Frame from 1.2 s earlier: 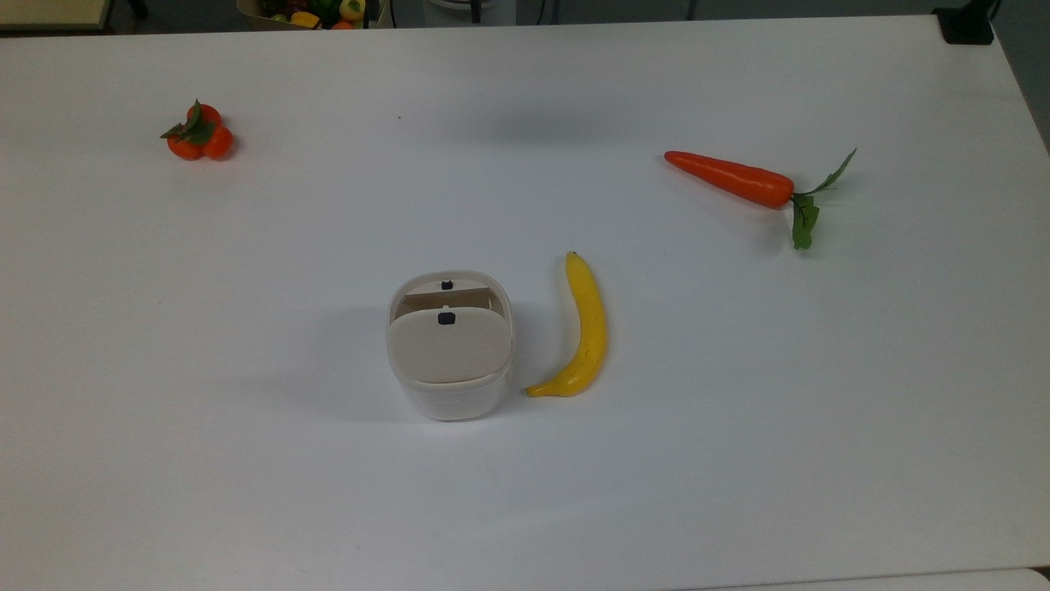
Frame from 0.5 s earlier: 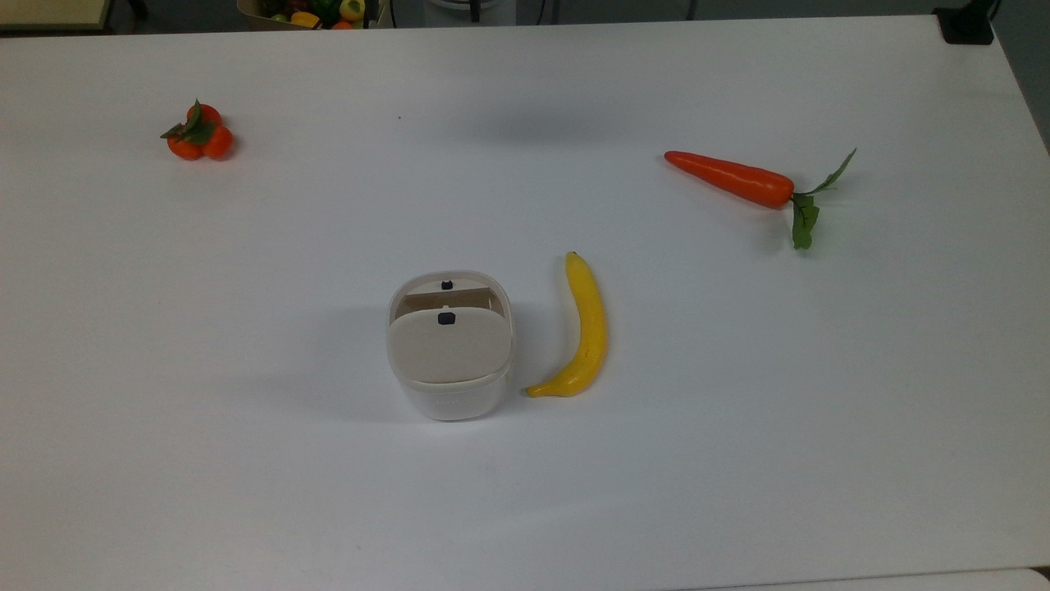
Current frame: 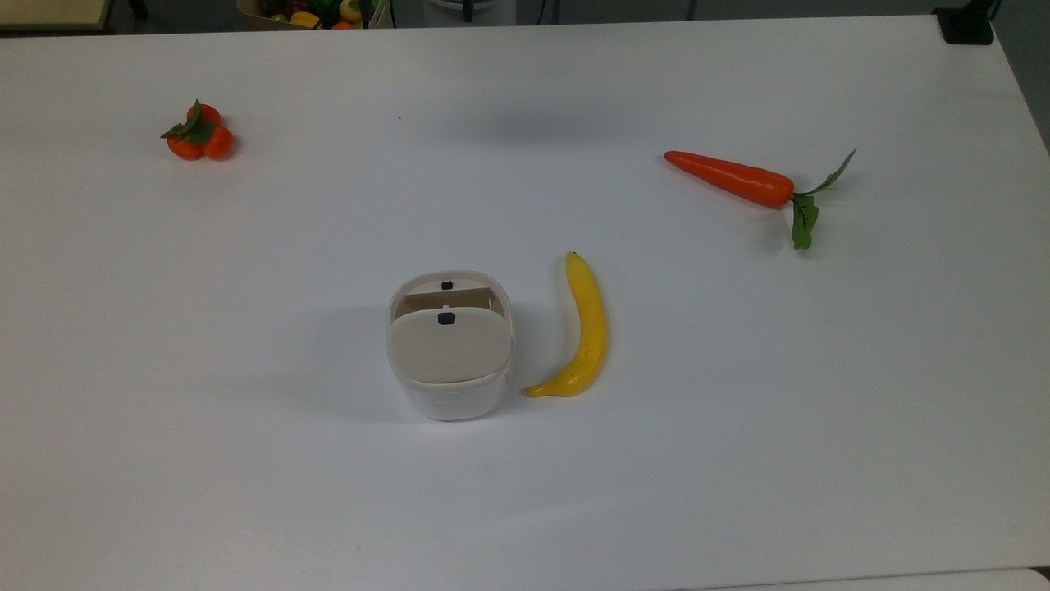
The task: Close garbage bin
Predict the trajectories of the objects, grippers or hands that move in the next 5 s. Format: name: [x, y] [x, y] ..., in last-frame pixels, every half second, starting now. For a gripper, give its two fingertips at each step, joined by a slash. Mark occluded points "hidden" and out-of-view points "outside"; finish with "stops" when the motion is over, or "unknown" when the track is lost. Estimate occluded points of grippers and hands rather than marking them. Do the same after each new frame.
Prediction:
gripper: [371, 14]/[465, 16] [387, 23]/[452, 24] [411, 28]/[429, 29] [419, 60]/[426, 60] [418, 112]/[419, 112] [403, 185]/[404, 185] [398, 249]/[399, 249] [401, 307]/[402, 307] [417, 334]/[417, 334] [419, 332]/[420, 332] [418, 323]/[419, 323]

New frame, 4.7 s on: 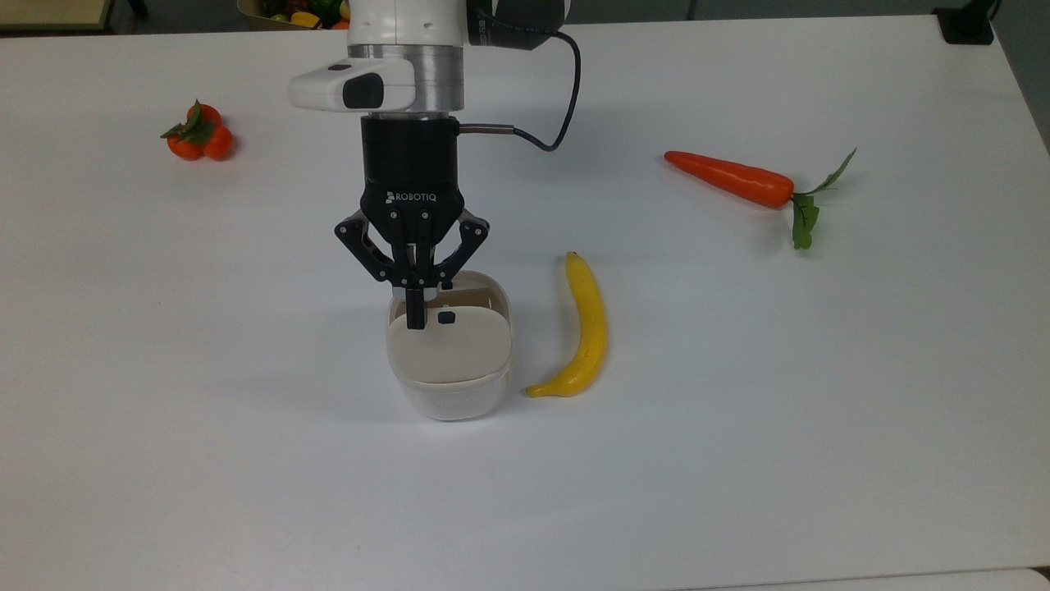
gripper: [417, 328]/[418, 328] [420, 312]/[421, 312] [428, 283]/[428, 283] [434, 281]/[435, 281] [440, 282]/[441, 282] [442, 284]/[443, 284] [442, 285]/[443, 285] [443, 286]/[443, 286] [440, 278]/[442, 278] [421, 176]/[460, 175] [383, 23]/[473, 16]

